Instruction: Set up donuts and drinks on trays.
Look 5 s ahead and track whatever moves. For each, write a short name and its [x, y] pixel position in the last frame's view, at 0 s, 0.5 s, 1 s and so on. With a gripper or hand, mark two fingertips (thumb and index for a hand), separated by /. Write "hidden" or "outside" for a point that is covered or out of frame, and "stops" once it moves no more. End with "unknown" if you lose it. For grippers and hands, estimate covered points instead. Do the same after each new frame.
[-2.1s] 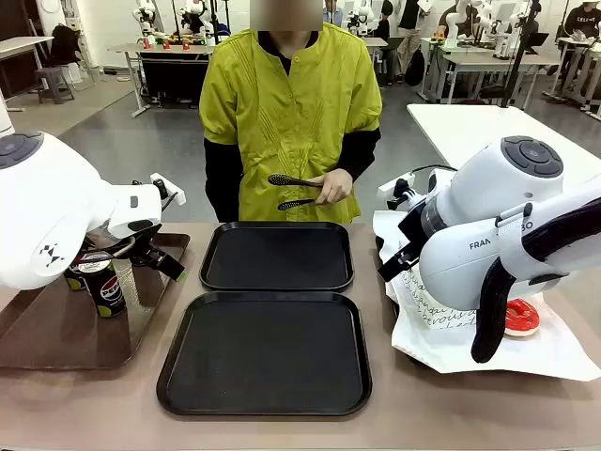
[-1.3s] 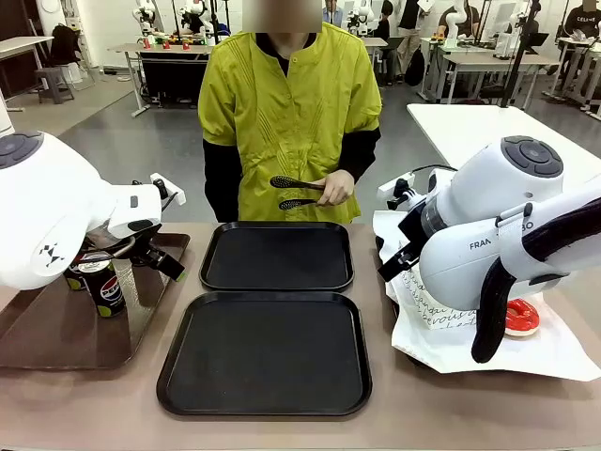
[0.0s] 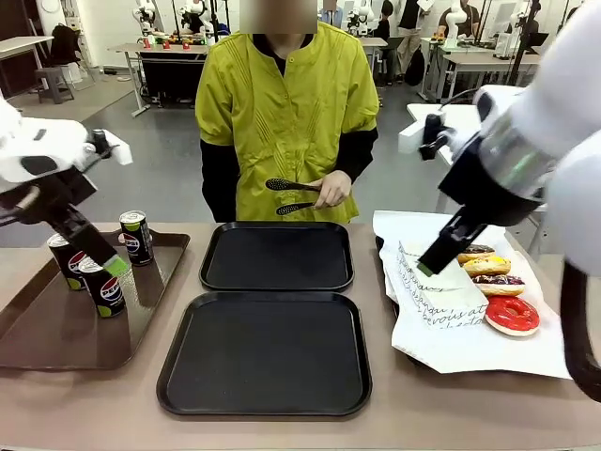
metal tongs: [300, 195] [300, 199] [304, 201] [346, 198] [430, 193] [482, 197] [505, 207] [509, 205] [498, 183] [475, 163] [442, 153]
chocolate frosted donut: [472, 254] [472, 254] [472, 254] [472, 254] [472, 254] [472, 253] [471, 253] [472, 245] [481, 202] [462, 166] [420, 147]
white paper box with script: [427, 257] [427, 257] [427, 257] [427, 257] [427, 257] [427, 257] [427, 257] [427, 257] [427, 257] [413, 242] [389, 215]
hand on the left: outside outside outside outside outside outside outside [255, 207]/[250, 216] [347, 215]/[351, 224] [385, 221]/[393, 231] [368, 203]/[376, 218]
hand on the right: [306, 185]/[316, 207] [307, 189]/[316, 209] [311, 190]/[321, 211] [353, 188]/[364, 207] [434, 180]/[449, 196] [484, 183]/[500, 199] [506, 195]/[518, 212] [509, 191]/[522, 206] [491, 176]/[508, 189] [468, 161]/[483, 177] [444, 148]/[453, 169]
robot's left gripper: [123, 273]/[97, 247] [125, 276]/[100, 250] [99, 240]/[86, 248] [37, 216]/[47, 260] [21, 241]/[23, 284] [10, 238]/[11, 281] [12, 241]/[13, 284] [22, 229]/[10, 267] [42, 215]/outside [74, 233]/[12, 238] [112, 245]/[60, 245]
robot's right gripper: [458, 234]/[423, 269] [475, 231]/[439, 267] [503, 222]/[474, 221] outside outside stops

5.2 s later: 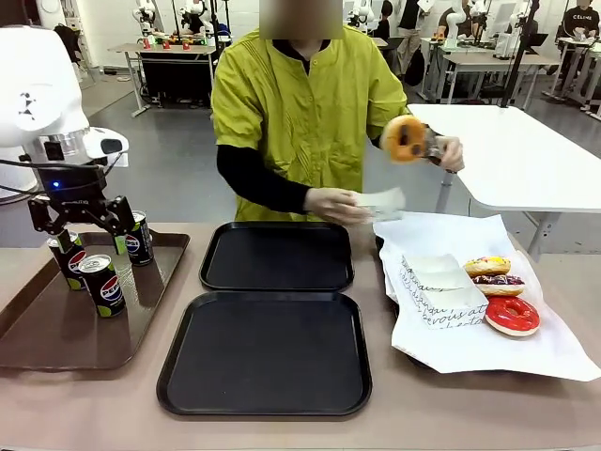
metal tongs: [429, 148] [359, 166] [338, 170] [356, 164] [374, 158] [386, 154] [372, 156] [358, 158] [403, 181] [465, 204] [519, 221]
chocolate frosted donut: [404, 139] [307, 176] [284, 201] [296, 260] [308, 319] [317, 365] stops
white paper box with script: [379, 205] [300, 209] [285, 215] [298, 273] [310, 331] [319, 378] stops
black Pepsi can: [102, 286] [102, 286] [102, 286] [102, 286] [102, 286] [102, 286] [102, 286] [102, 286] [101, 274] [94, 261] [86, 253]
hand on the left: [361, 196]/[369, 212] [283, 195]/[288, 207] [264, 199]/[267, 210] [273, 238]/[269, 256] [283, 278]/[272, 301] [290, 309]/[274, 338] outside outside outside outside outside
hand on the right: [435, 143]/[441, 165] [373, 154]/[371, 171] [354, 158]/[355, 175] [361, 157]/[365, 174] [369, 156]/[375, 173] [372, 155]/[380, 172] [359, 156]/[366, 173] [347, 157]/[351, 174] [402, 174]/[412, 188] [467, 191]/[482, 207] [518, 207]/[532, 228]
robot's left gripper: [119, 253]/[69, 251] [118, 253]/[69, 251] [118, 255]/[69, 253] [121, 263]/[72, 261] [123, 269]/[76, 268] [119, 275]/[72, 275] [117, 279]/[86, 278] [116, 280]/[88, 279] [116, 277]/[87, 277] [112, 248]/[80, 242] [107, 247]/[73, 241]

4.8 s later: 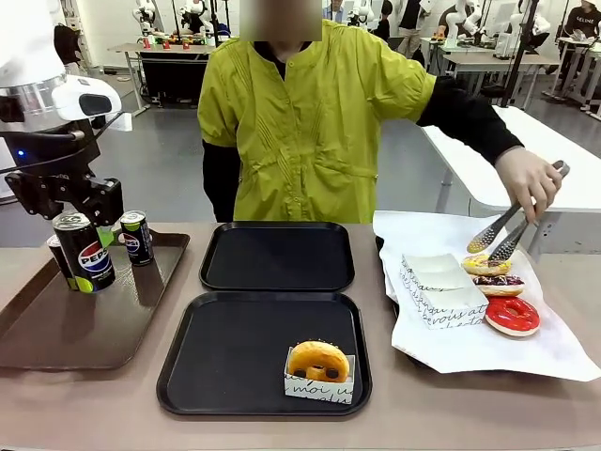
metal tongs: [516, 217] [522, 227] [516, 211] [505, 180] [495, 158] [460, 149] [401, 145] [373, 147] [345, 150] [363, 144] [379, 142]
yellow frosted donut: [485, 266] [482, 267] [481, 244] [480, 197] [475, 164] [431, 149] [361, 149] [324, 173] [287, 197] [296, 225] [313, 251]
white paper box with script: [433, 273] [433, 273] [433, 273] [433, 273] [430, 272] [387, 246] [320, 210] [304, 212] [287, 214] [298, 236] [315, 259]
black Pepsi can: [85, 252] [87, 256] [124, 252] [191, 248] [196, 263] [143, 289] [155, 294] [185, 297] [214, 301] [222, 306] [224, 312]
hand on the left: outside outside [266, 226]/[262, 236] [350, 237]/[353, 254] [402, 245]/[409, 266] [364, 227]/[372, 245] [298, 197]/[305, 210] [283, 201]/[290, 213] [267, 206]/[274, 216] [275, 217]/[278, 231] [285, 223]/[282, 239]
hand on the right: [516, 202]/[532, 223] [521, 214]/[532, 237] [513, 198]/[526, 217] [498, 170]/[513, 188] [486, 149]/[502, 167] [457, 142]/[467, 162] [408, 142]/[411, 160] [382, 147]/[383, 163] [356, 151]/[356, 167] [365, 149]/[366, 164] [369, 145]/[376, 162]
robot's left gripper: [106, 245]/[72, 240] [107, 248]/[74, 242] [141, 242]/[109, 233] [218, 225]/[191, 218] [225, 257]/[199, 249] [147, 288]/[123, 278] [161, 286]/[138, 276] [195, 288]/[171, 278] [230, 299]/[206, 290] [240, 302]/[217, 293] [242, 310]/[215, 299]

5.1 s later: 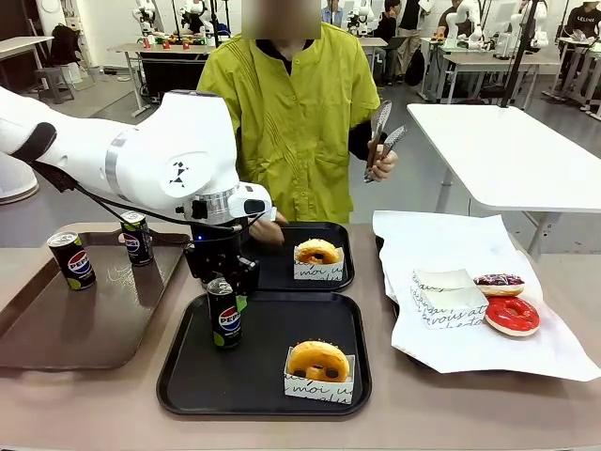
metal tongs: [382, 142] [361, 142] [340, 143] [350, 150] [374, 160] [409, 177] [459, 205] [510, 232] [539, 247] [508, 224] [476, 202]
dark purple sprinkled donut: [498, 286] [498, 286] [498, 286] [498, 286] [498, 286] [498, 286] [498, 286] [498, 286] [497, 286] [487, 248] [478, 210]
hand on the left: [287, 224]/[283, 241] outside outside outside outside outside outside outside outside outside [286, 182]/[286, 195]
hand on the right: [370, 145]/[377, 162] [351, 147]/[357, 163] [332, 149]/[337, 165] [343, 154]/[347, 170] [366, 160]/[376, 178] [401, 174]/[414, 193] [454, 198]/[466, 218] [506, 222]/[519, 244] [535, 235]/[548, 256] [501, 215]/[514, 231] [467, 196]/[480, 205]
robot's left gripper: [246, 309]/[211, 294] [245, 295]/[207, 280] [224, 276]/[181, 258] [224, 278]/[181, 260] [218, 267]/[174, 251] [133, 217]/[86, 212] [83, 231]/[36, 230] [85, 231]/[37, 230] [77, 213]/[29, 213] [79, 226]/[33, 228] [87, 236]/[43, 237]

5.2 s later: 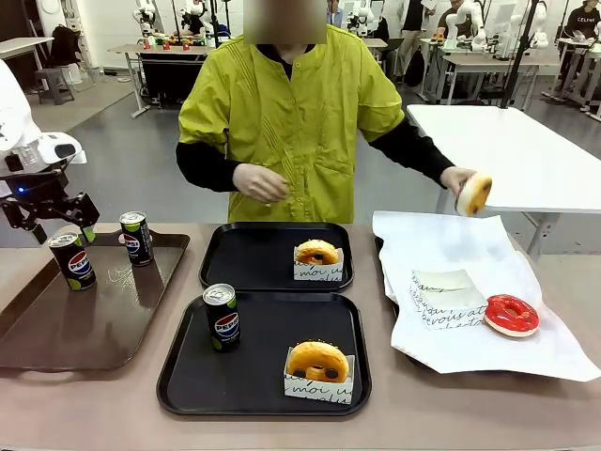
metal tongs: [464, 193] [429, 163] [424, 154] [412, 149] [363, 159] [329, 167] [352, 147] [387, 145] [380, 148] [372, 152] [372, 164]
dark purple sprinkled donut: [474, 195] [452, 140] [444, 123] [424, 121] [335, 154] [278, 184] [272, 204] [307, 276] [313, 296] [317, 311] [317, 313]
white paper box with script: [443, 289] [443, 289] [448, 287] [405, 244] [327, 217] [278, 201] [275, 221] [313, 296] [316, 311] [319, 323] [319, 323]
black Pepsi can: [72, 261] [72, 261] [72, 261] [72, 261] [77, 232] [103, 215] [126, 229] [28, 248] hidden hidden [15, 246]
hand on the left: [286, 182]/[286, 195] [401, 236]/[411, 256] [425, 273]/[428, 286] [395, 222]/[406, 240] [310, 198]/[315, 210] [256, 185]/[258, 195] [252, 200]/[254, 213] [285, 271]/[289, 293] [263, 235]/[263, 249] [246, 206]/[241, 213] outside
hand on the right: [454, 188]/[466, 195] [412, 168]/[422, 179] [413, 158]/[420, 170] [401, 157]/[410, 167] [365, 156]/[368, 169] [336, 155]/[336, 172] [362, 154]/[359, 171] [377, 148]/[383, 165] [371, 150]/[376, 167] [362, 153]/[367, 170] [360, 162]/[367, 179]
robot's left gripper: [89, 241]/[45, 242] [92, 248]/[49, 250] [85, 255]/[59, 256] [80, 259]/[62, 259] [87, 239]/[60, 238] [112, 214]/[83, 207] [138, 229]/[111, 221] [35, 244]/[5, 239] outside outside [16, 233]/outside

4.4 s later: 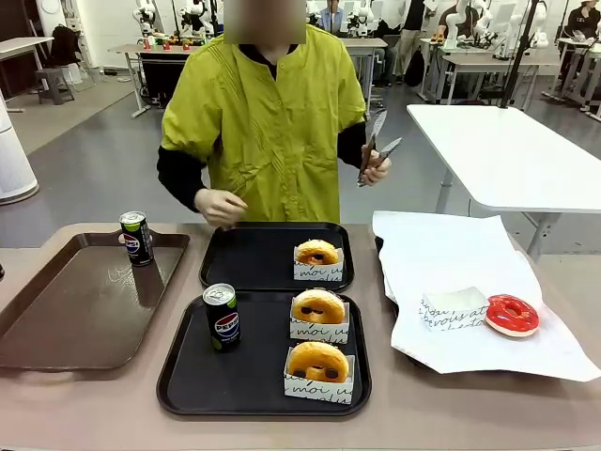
metal tongs: [375, 150] [362, 158] [416, 191] [469, 231] [500, 265] [496, 268] [490, 258] [495, 247] [501, 261] [506, 275] [504, 261]
red frosted donut: [512, 316] [512, 316] [512, 316] [512, 316] [511, 316] [505, 312] [501, 307] [522, 329] [518, 333] [513, 338] [507, 307]
white paper box with script: [454, 308] [454, 308] [454, 308] [454, 308] [453, 309] [449, 309] [443, 309] stops
black Pepsi can: hidden [2, 249] [66, 233] [104, 224] [112, 225] [145, 220] [181, 212] [151, 225] [134, 233] [116, 241] [113, 243]
hand on the left: [246, 206]/[241, 213] outside outside outside outside [252, 213]/[247, 220] [309, 208]/[311, 219] [384, 243]/[394, 259] [395, 259]/[406, 275] [406, 274]/[418, 291] [413, 289]/[425, 308]
hand on the right: [365, 151]/[370, 169] [351, 158]/[357, 175] [397, 181]/[410, 198] [444, 211]/[462, 227] [474, 240]/[491, 256] [473, 247]/[490, 258] [472, 247]/[492, 244] [478, 240]/[496, 238] [489, 249]/[508, 254] [500, 259]/[519, 270] [498, 249]/[518, 260]
robot's left gripper: outside outside [94, 221]/[69, 210] [113, 225]/[89, 216] [116, 225]/[91, 216] [154, 218]/[133, 211] [208, 214]/[188, 207] [137, 230]/[122, 219] [115, 249]/[101, 236] stops

